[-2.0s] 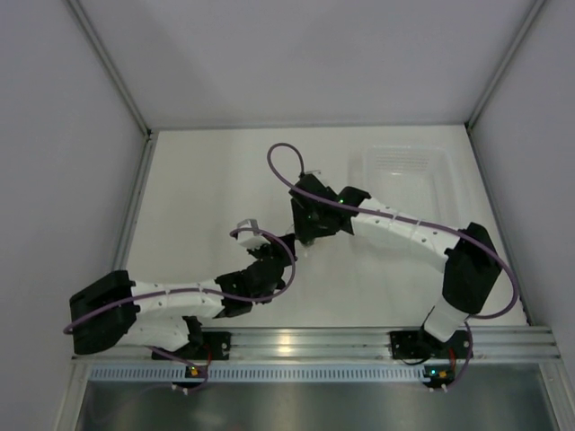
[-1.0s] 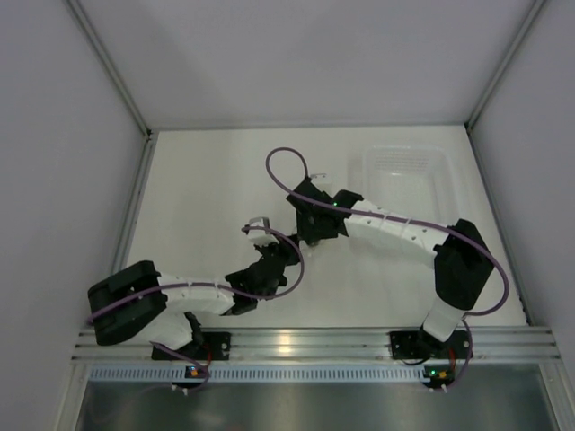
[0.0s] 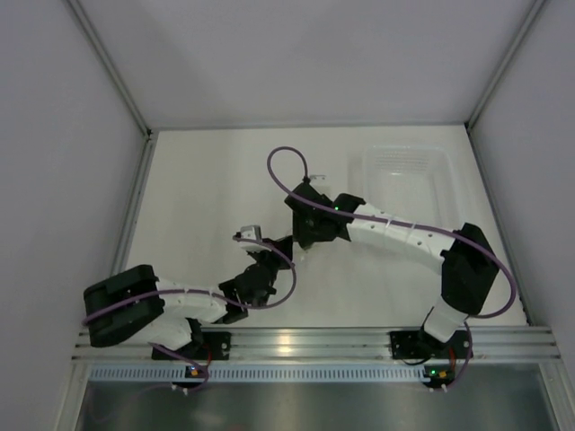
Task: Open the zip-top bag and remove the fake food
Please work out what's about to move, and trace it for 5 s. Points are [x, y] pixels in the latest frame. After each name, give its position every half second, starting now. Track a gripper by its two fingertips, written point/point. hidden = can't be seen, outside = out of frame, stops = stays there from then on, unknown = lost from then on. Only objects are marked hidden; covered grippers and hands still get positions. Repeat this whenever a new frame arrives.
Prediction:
robot's right gripper: [297, 235]/[314, 234] [300, 236]/[316, 235] [297, 252]/[313, 247] [303, 251]/[318, 243] [302, 253]/[317, 244] [300, 255]/[315, 247] [303, 260]/[317, 252] [305, 261]/[318, 251] [301, 258]/[315, 251] [299, 257]/[313, 251] [306, 257]/[320, 250]

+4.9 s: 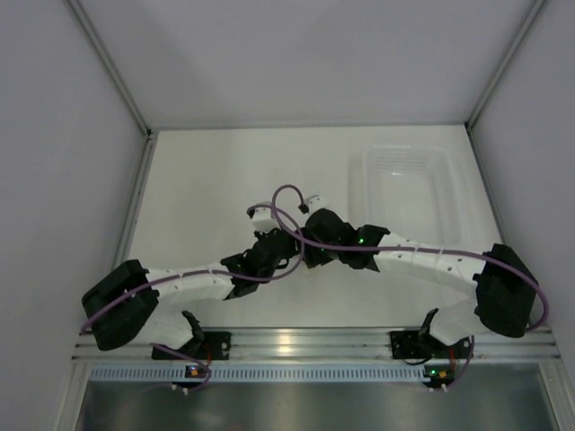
clear zip-top bag: [311, 252] [313, 254] [314, 255] [313, 255] [312, 256] [313, 254] [313, 251] [309, 247] [310, 242] [308, 237] [295, 226]
green fake avocado: hidden hidden hidden hidden hidden hidden [309, 244] [305, 241] [306, 232] [303, 195] [356, 156]
robot's left gripper: [293, 233]/[293, 233] [302, 239]/[302, 239] [302, 241]/[302, 241] [301, 252]/[301, 252] [302, 250]/[302, 250] [302, 251]/[302, 251] [303, 243]/[303, 243] [298, 235]/[298, 235] [300, 230]/[300, 230] [301, 229]/[301, 229] [277, 223]/[277, 223]
robot's right gripper: [304, 257]/[318, 250] [313, 261]/[325, 253] [312, 260]/[324, 252] [309, 266]/[322, 258] [306, 264]/[322, 255] [306, 259]/[320, 251] [309, 255]/[324, 245] [304, 254]/[317, 242] [304, 247]/[318, 237] [294, 207]/[311, 201] [348, 157]/[367, 157]

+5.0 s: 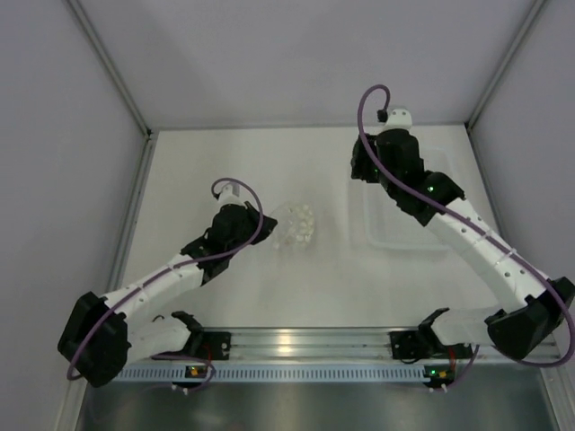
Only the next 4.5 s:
clear zip-top bag: [294, 225] [274, 223] [263, 216] [244, 195] [234, 183] [268, 181] [272, 187] stops
green fake avocado: [360, 154] [407, 193] [403, 208] stops
robot's left gripper: [275, 222]/[275, 222] [255, 220]/[255, 220] [246, 215]/[246, 215] [216, 183]/[216, 183] [218, 176]/[218, 176] [255, 186]/[258, 184] [230, 192]/[247, 179] [177, 174]/[206, 160] [134, 215]/[172, 206] [140, 249]/[177, 244]
robot's right gripper: [354, 160]/[373, 161] [398, 194]/[416, 195] [390, 202]/[420, 202] [397, 177]/[432, 179] [391, 200]/[427, 200] [391, 201]/[427, 200] [391, 201]/[427, 200] [410, 205]/[449, 205] [432, 224]/[473, 225] [439, 235]/[482, 236]

